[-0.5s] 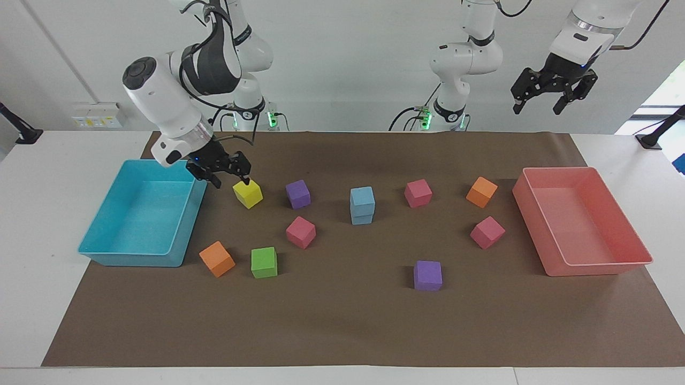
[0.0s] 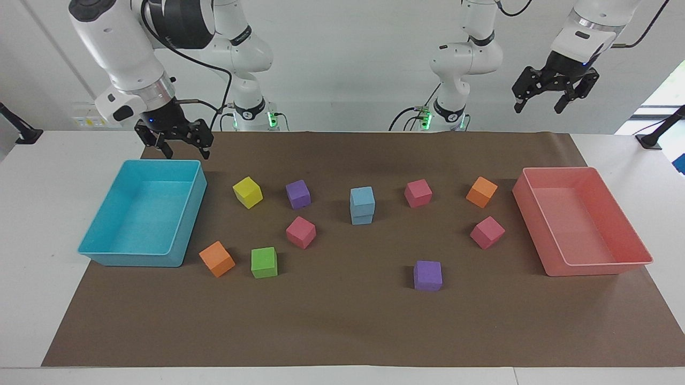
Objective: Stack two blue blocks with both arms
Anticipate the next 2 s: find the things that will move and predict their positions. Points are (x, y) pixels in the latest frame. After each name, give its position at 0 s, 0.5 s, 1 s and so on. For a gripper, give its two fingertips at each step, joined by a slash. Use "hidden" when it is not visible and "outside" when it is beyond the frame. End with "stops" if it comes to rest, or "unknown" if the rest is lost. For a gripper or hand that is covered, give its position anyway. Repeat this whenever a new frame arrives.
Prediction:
robot's right gripper: (173, 157)/(206, 158) (149, 135)/(185, 137) (141, 123)/(178, 127) stops

